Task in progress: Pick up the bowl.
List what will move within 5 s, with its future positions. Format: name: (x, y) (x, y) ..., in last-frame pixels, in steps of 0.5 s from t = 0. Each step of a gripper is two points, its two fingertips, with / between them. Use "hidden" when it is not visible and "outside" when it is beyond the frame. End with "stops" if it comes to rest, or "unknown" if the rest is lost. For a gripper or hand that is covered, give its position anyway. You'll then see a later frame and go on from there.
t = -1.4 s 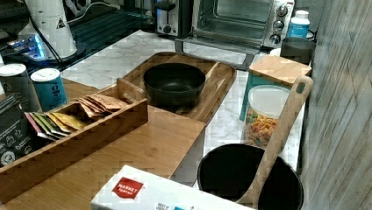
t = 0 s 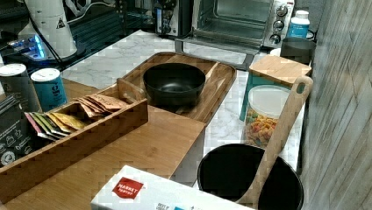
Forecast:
black bowl: (174, 85) (174, 85) (174, 85) (174, 85) (174, 83) (173, 76) (185, 45) (211, 10) (218, 2) (220, 1) (221, 1)
robot gripper: (124, 28)/(164, 31) (122, 72)/(160, 73) (119, 87)/(155, 86) (123, 87)/(155, 86) (133, 84)/(150, 83) (143, 77)/(146, 76) (147, 63)/(150, 61) outside outside outside outside

